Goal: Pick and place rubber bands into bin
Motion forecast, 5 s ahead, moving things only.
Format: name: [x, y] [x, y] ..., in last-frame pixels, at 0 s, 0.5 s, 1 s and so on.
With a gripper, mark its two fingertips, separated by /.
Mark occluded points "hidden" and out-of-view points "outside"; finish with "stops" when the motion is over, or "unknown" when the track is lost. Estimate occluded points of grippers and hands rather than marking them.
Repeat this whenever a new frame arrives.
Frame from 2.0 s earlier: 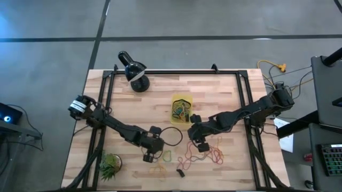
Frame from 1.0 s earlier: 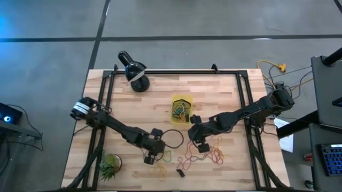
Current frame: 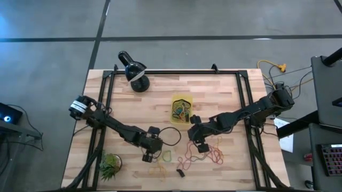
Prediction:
thin yellow rubber band: [160, 157] [160, 157] [160, 157] [161, 154] [164, 146] [172, 128] [181, 113] stops
robot's left gripper: [159, 147]/[158, 149] [159, 149]/[159, 151] [159, 150]/[159, 150] [160, 142]/[160, 142] [164, 133]/[164, 133] [172, 118]/[172, 118] [179, 101]/[179, 101] [181, 107]/[181, 108] [183, 104]/[183, 109] [177, 123]/[176, 129] [172, 132]/[171, 138]
robot's right gripper: [190, 140]/[189, 137] [189, 140]/[188, 137] [189, 139]/[188, 137] [189, 140]/[189, 137] [189, 139]/[189, 137] [190, 140]/[190, 138] [192, 144]/[192, 142] [192, 144]/[192, 141] [193, 143]/[193, 141] [198, 138]/[197, 136] [196, 135]/[196, 133]

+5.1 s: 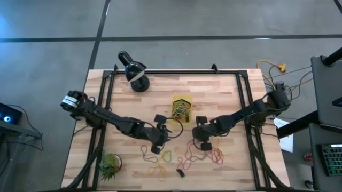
pink rubber band: [189, 149] [189, 149] [188, 148] [185, 133] [181, 114] [179, 111] stops
robot's left gripper: [172, 132]/[171, 138] [170, 131]/[169, 137] [169, 131]/[168, 137] [165, 131]/[164, 136] [160, 134]/[160, 139] [158, 139]/[157, 145] [154, 150]/[153, 156] [155, 152]/[154, 158] [154, 154]/[153, 159] [153, 154]/[152, 159] [151, 157]/[151, 157]
robot's right gripper: [196, 137]/[196, 135] [198, 137]/[198, 137] [191, 136]/[191, 136] [183, 120]/[183, 120] [182, 99]/[182, 99] [183, 107]/[183, 106] [181, 117]/[181, 112] [183, 130]/[182, 125] [187, 138]/[186, 134] [193, 141]/[192, 138] [198, 144]/[197, 142]

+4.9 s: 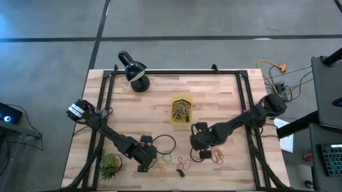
robot's left gripper: [151, 156]/[151, 157] [154, 149]/[154, 149] [160, 131]/[160, 131] [172, 111]/[172, 111] [179, 100]/[179, 100] [178, 102]/[178, 102] [179, 104]/[179, 107] [175, 121]/[175, 125] [174, 123]/[174, 126] [172, 123]/[172, 127] [172, 123]/[172, 127]
robot's right gripper: [197, 143]/[197, 141] [197, 145]/[197, 143] [198, 142]/[198, 140] [199, 140]/[199, 139] [199, 140]/[199, 139] [199, 140]/[199, 139] [201, 140]/[201, 138] [209, 148]/[209, 146] [207, 148]/[207, 146] stops

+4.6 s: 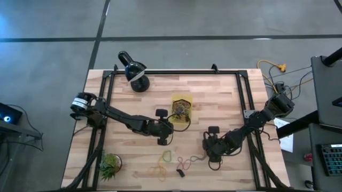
red rubber band: [217, 156] [217, 156] [217, 156] [217, 156] hidden hidden hidden [181, 110] stops
robot's left gripper: [172, 123]/[172, 127] [171, 123]/[171, 127] [171, 124]/[171, 127] [171, 124]/[172, 127] [171, 124]/[171, 127] [171, 124]/[171, 127] [171, 124]/[171, 127] [170, 125]/[170, 128] [156, 126]/[156, 129] [150, 129]/[150, 132] [149, 129]/[149, 132]
robot's right gripper: [207, 145]/[206, 143] [206, 145]/[206, 144] [208, 145]/[208, 144] [210, 147]/[210, 145] [206, 144]/[206, 144] [198, 129]/[198, 129] [191, 105]/[191, 105] [185, 96]/[185, 96] [184, 99]/[184, 99] [181, 98]/[181, 98] [180, 102]/[180, 102]

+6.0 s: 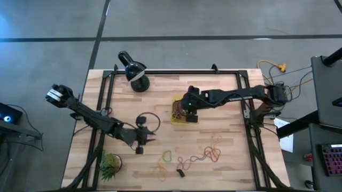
yellow rubber band: [161, 170] [161, 170] [161, 170] [161, 170] [161, 170] [162, 168] [163, 152] [169, 128] [178, 107] [182, 108] [183, 109]
robot's left gripper: [155, 135]/[155, 138] [165, 151]/[164, 154] [163, 155]/[163, 158] [163, 157]/[162, 160] [162, 158]/[162, 162] [162, 158]/[162, 159] [161, 146]/[161, 146] [165, 117]/[165, 117] [175, 100]/[175, 100] [178, 99]/[178, 99] [180, 98]/[181, 102]
robot's right gripper: [185, 109]/[186, 104] [193, 135]/[192, 130] [198, 139]/[198, 135] stops

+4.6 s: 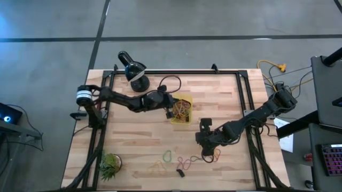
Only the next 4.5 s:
robot's left gripper: [178, 99]/[178, 99] [180, 102]/[181, 106] [171, 136]/[169, 140] [168, 144]/[166, 149] stops
robot's right gripper: [198, 137]/[197, 135] [197, 138]/[197, 135] [191, 146]/[191, 144] [209, 144]/[209, 142] [220, 142]/[219, 140] [218, 142]/[217, 140] [218, 143]/[217, 140] [218, 143]/[218, 143] [205, 132]/[205, 132] [193, 110]/[193, 110]

